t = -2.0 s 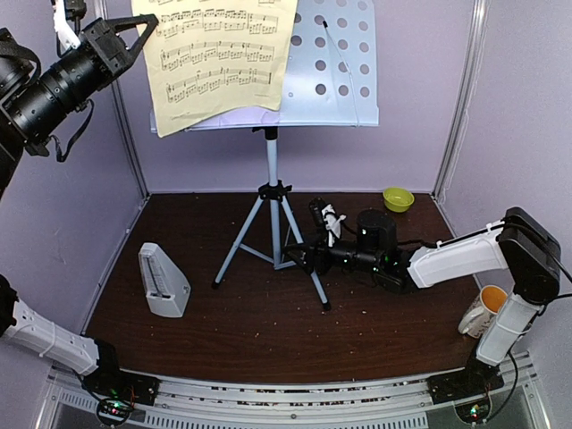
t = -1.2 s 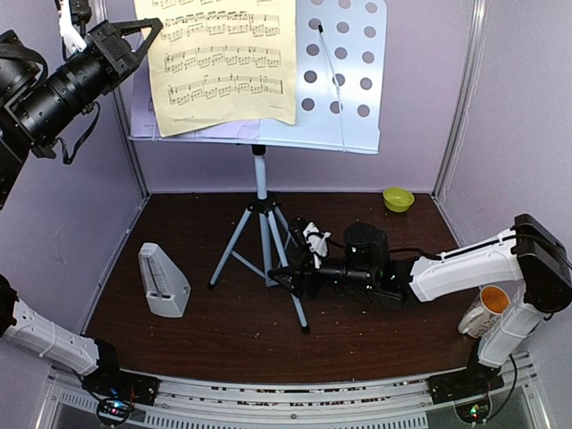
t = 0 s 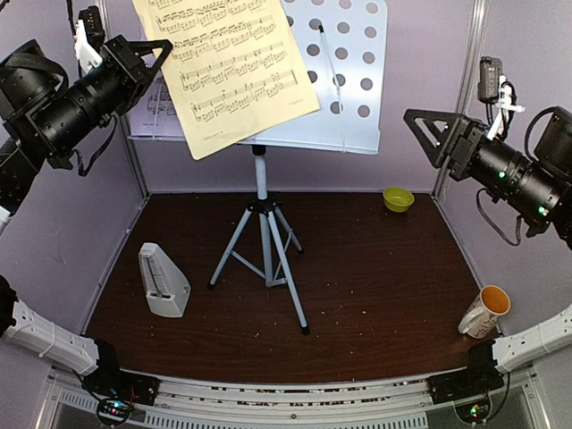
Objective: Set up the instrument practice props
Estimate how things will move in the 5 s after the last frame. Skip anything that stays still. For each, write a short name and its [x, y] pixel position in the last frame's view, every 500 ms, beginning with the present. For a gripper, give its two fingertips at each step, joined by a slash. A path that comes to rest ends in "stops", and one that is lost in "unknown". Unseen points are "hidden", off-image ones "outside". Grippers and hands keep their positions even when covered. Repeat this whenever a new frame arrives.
yellow sheet music: [225, 68] [230, 71] [219, 73] [215, 75] [213, 73] [221, 71] [241, 65] [257, 61] [285, 64] [306, 70] [318, 72]
left gripper: [172, 46]/[169, 42] [175, 51]/[172, 47] [165, 58]/[163, 54] [160, 60]/[158, 57] [159, 59]/[156, 55] [168, 55]/[165, 51] [186, 40]/[183, 36] [202, 27]/[199, 23] [234, 27]/[231, 23] [255, 32]/[252, 29] [267, 34]/[265, 30]
right gripper: [404, 116]/[409, 112] [357, 57]/[361, 50] [320, 55]/[332, 50] [316, 62]/[328, 55] [318, 65]/[325, 60] stops

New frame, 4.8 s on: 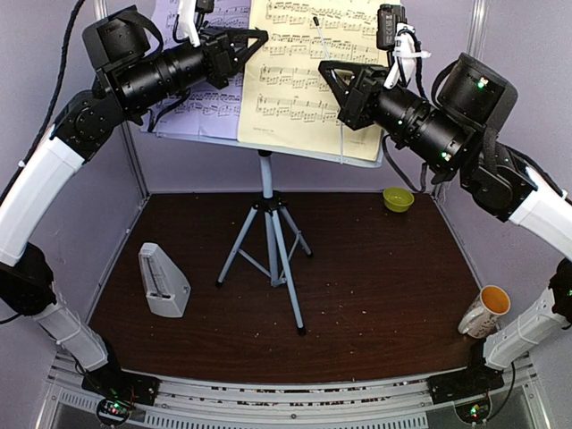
left gripper: [267, 36]/[265, 32] [268, 32]/[266, 29] [276, 37]/[273, 33] [268, 31]/[259, 25] [255, 35]/[239, 26] [235, 50]/[212, 36] [205, 117]/[181, 92] [208, 217]/[184, 186] [231, 254]/[212, 234] [238, 269]/[224, 252] [241, 265]/[227, 255]
right gripper: [318, 66]/[323, 62] [318, 66]/[323, 62] [319, 67]/[324, 62] [316, 70]/[330, 66] [319, 72]/[341, 67] [327, 72]/[359, 66] [354, 122]/[386, 111] [352, 219]/[381, 206] [303, 285]/[331, 271] [283, 307]/[305, 295] [282, 301]/[300, 293]

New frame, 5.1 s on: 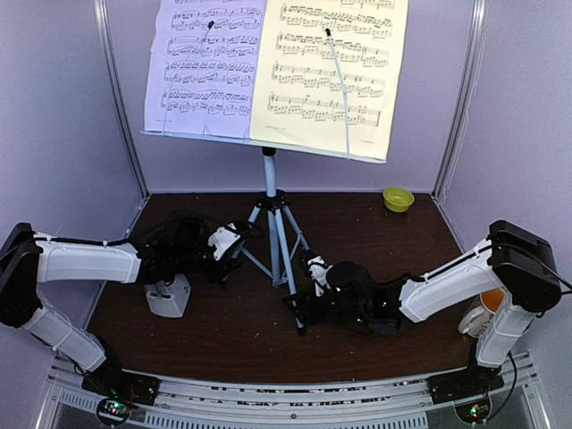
yellow sheet music: [328, 75] [333, 71] [345, 63] [345, 55] [332, 56] [324, 52] [328, 55] stops
purple sheet music: [206, 68] [214, 66] [232, 59] [243, 51] [230, 54] stops
light blue music stand: [268, 162] [275, 157] [289, 147] [295, 137] [284, 136] [279, 129] stops
left gripper: [241, 264]/[227, 256] [241, 258]/[232, 254] [249, 248]/[241, 244] [256, 234]/[249, 231] [251, 230]/[244, 226] [251, 219]/[244, 217] [254, 218]/[244, 214] [253, 207]/[239, 202] [213, 193]/[202, 186] [175, 233]/[169, 221] [166, 255]/[161, 240]
right gripper: [282, 300]/[299, 292] [293, 293]/[305, 287] [307, 279]/[319, 274] [313, 261]/[325, 257] [304, 252]/[316, 248] [298, 241]/[309, 236] [298, 243]/[311, 238] [295, 241]/[309, 234] [300, 232]/[314, 226] [307, 238]/[321, 232] [309, 237]/[323, 232]

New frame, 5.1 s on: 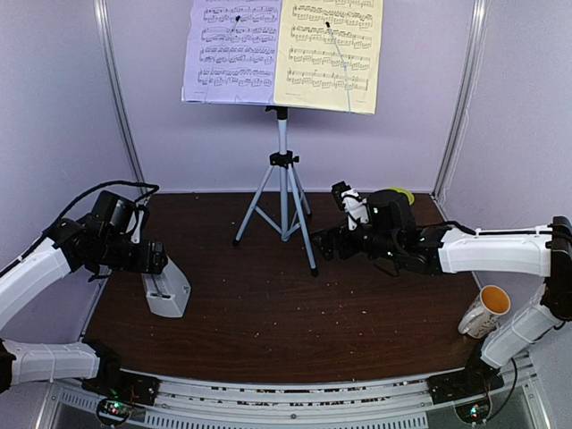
white metronome: [164, 282] [172, 284] [202, 287] [244, 291] [278, 294] [280, 295] [282, 295] [298, 298] [315, 300] [315, 300] [320, 301]
left gripper: [166, 260]/[161, 244] [176, 261]/[170, 247] [205, 263]/[200, 250] [251, 267]/[247, 252] [290, 268]/[288, 250] [275, 265]/[270, 244] [250, 284]/[245, 275] [272, 295]/[268, 287] [274, 291]/[269, 285] [264, 287]/[257, 282] [255, 294]/[238, 282]
right gripper: [309, 236]/[324, 231] [310, 235]/[324, 231] [312, 235]/[327, 230] [316, 236]/[330, 232] [320, 237]/[333, 233] [323, 235]/[336, 230] [319, 238]/[335, 230] [309, 253]/[325, 242] [300, 266]/[314, 254] [301, 276]/[317, 263] [315, 275]/[329, 262]

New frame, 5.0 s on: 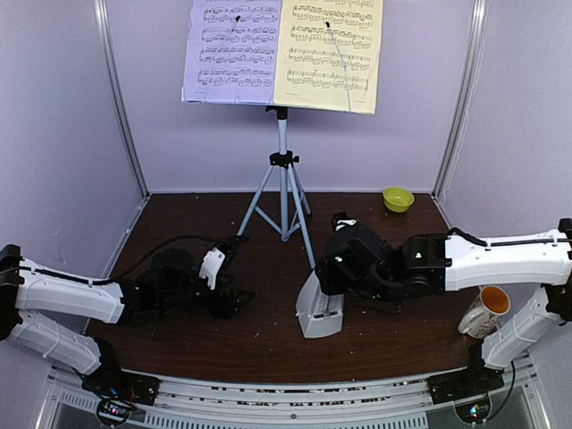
white metronome: [320, 301] [323, 302] [315, 303] [316, 300] [318, 299] [311, 293] [303, 292] [300, 301] [300, 306] stops
left gripper: [255, 295]/[237, 282] [269, 334]/[253, 327] [281, 340]/[269, 329] [284, 332]/[271, 322] [282, 325]/[270, 316] [263, 287]/[250, 287] [252, 278]/[240, 277] [249, 282]/[237, 279] [260, 284]/[241, 283] [296, 284]/[265, 287] [324, 285]/[289, 284]
right gripper: [316, 275]/[330, 262] [327, 273]/[340, 261] [319, 274]/[337, 261] [321, 270]/[338, 258] [323, 267]/[339, 256] [309, 264]/[323, 253] [294, 270]/[312, 259] [289, 278]/[313, 269] [300, 266]/[323, 259] [335, 247]/[351, 243] [355, 272]/[373, 271]

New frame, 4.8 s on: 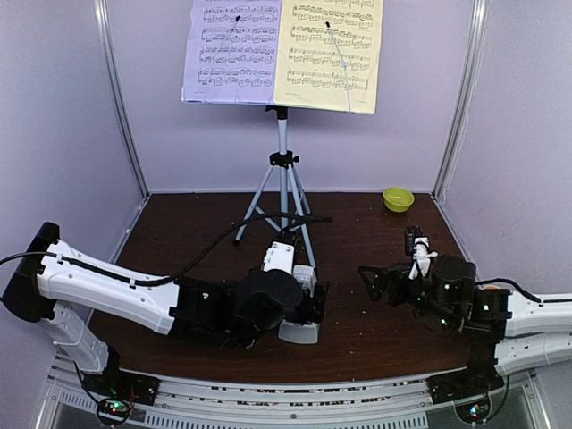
white metronome: [300, 306] [298, 305] [294, 306] [276, 293] hidden [264, 250] [266, 251] [268, 252] [272, 253] [277, 253] [280, 256]
left gripper: [327, 284]/[290, 284] [319, 285]/[288, 284] [310, 288]/[283, 284] [300, 288]/[273, 276] [301, 257]/[275, 243] [293, 250]/[268, 234] [293, 250]/[267, 233] [295, 250]/[268, 234] [299, 249]/[272, 233] [303, 249]/[276, 233] [300, 253]/[278, 234]
right gripper: [359, 269]/[375, 270] [348, 278]/[368, 274] [333, 292]/[356, 286] [329, 291]/[351, 281] [328, 284]/[346, 270] [300, 276]/[321, 268] [290, 273]/[309, 264] [287, 267]/[301, 260] [290, 265]/[301, 260] [297, 265]/[305, 261] [298, 270]/[305, 265]

